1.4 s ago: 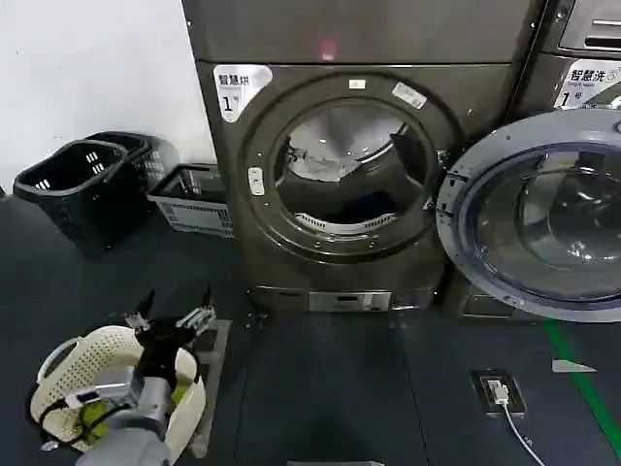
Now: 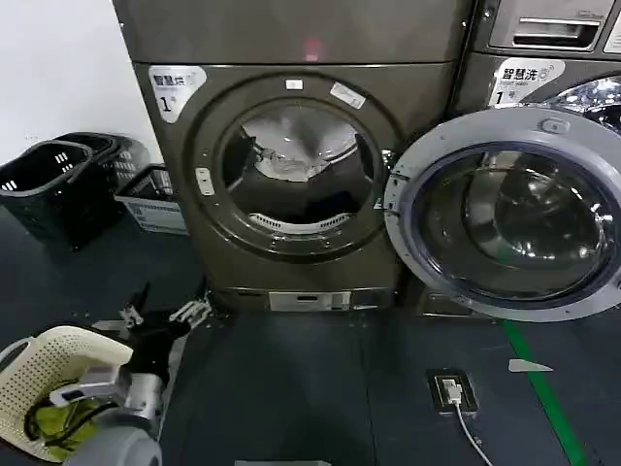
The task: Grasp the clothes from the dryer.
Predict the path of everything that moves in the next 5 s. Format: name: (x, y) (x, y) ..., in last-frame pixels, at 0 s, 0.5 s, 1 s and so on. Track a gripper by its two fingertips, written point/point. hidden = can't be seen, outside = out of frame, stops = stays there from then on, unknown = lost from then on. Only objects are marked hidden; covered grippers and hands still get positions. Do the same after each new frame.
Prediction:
dark blue garment: (324, 209) (312, 208) (305, 209) (301, 209) (299, 213) (301, 222) (299, 234) (293, 248) (295, 256) stops
robot's left gripper: (160, 292)/(203, 287) (151, 289)/(193, 283) (149, 285)/(192, 281) (153, 282)/(196, 279) (165, 282)/(208, 281) (171, 281)/(213, 282) (177, 281)/(218, 281) (178, 280)/(219, 281) (186, 266)/(225, 268) (216, 222)/(249, 222) (239, 190)/(269, 192)

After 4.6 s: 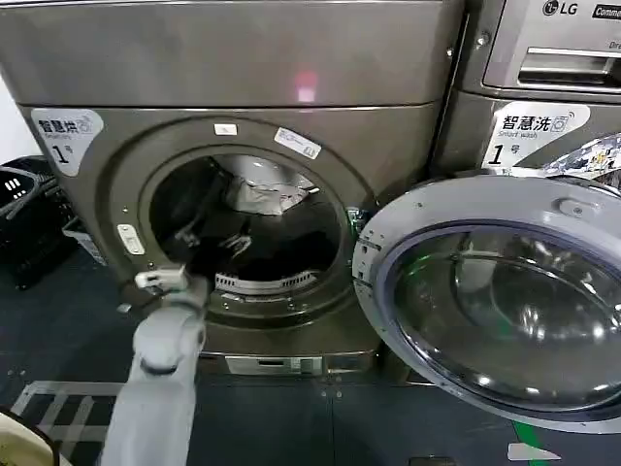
dark blue garment: (296, 257) (296, 257) (296, 257) (296, 257) (296, 257) (296, 257) (296, 257) (296, 257) (298, 254) (300, 235) (285, 205)
robot's left gripper: (223, 215)/(255, 216) (241, 185)/(271, 187) (258, 179)/(285, 181) (299, 191)/(322, 202) (314, 228)/(326, 251) (313, 251)/(315, 276) (311, 270)/(312, 288) (309, 284)/(309, 284) (313, 280)/(313, 280) (323, 239)/(323, 239) (294, 194)/(294, 194)

